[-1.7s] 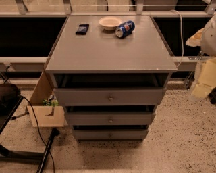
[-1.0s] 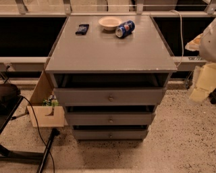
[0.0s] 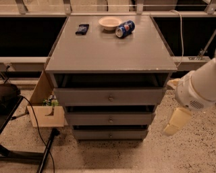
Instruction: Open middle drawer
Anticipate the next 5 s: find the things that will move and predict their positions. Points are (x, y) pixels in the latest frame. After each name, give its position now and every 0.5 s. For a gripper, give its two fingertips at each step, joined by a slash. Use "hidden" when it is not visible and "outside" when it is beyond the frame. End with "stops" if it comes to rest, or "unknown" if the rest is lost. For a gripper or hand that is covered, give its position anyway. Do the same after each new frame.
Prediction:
robot gripper: (168, 83)/(165, 133) (162, 93)/(159, 141) (157, 103)/(153, 149) (151, 113)/(147, 157) (146, 122)/(142, 165) (142, 124)/(139, 166) (140, 124)/(138, 166) (139, 123)/(138, 164) (137, 118)/(138, 156) (136, 116)/(137, 150) (136, 112)/(136, 144)

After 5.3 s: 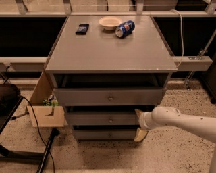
robot gripper: (135, 109)/(136, 141) (135, 108)/(135, 139) (133, 108)/(135, 138) (132, 108)/(133, 137) (132, 107)/(133, 136) (131, 107)/(133, 135) (132, 108)/(133, 135) (133, 108)/(134, 136) (134, 110)/(134, 138) (134, 111)/(135, 140) (135, 113)/(136, 142)

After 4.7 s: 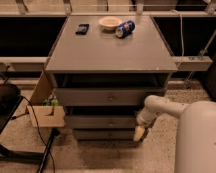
gray drawer with round knob: (110, 119) (110, 120) (110, 121) (110, 122) (110, 123) stops
robot gripper: (134, 112)/(135, 141) (135, 114)/(137, 142) (136, 116)/(138, 144) (138, 118)/(141, 146) (139, 119)/(142, 147) (139, 120)/(142, 148) (138, 119)/(141, 146) stops

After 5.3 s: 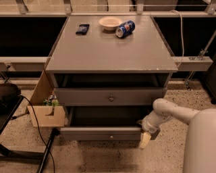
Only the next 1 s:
robot gripper: (137, 122)/(142, 148) (139, 123)/(143, 150) (142, 127)/(146, 152)

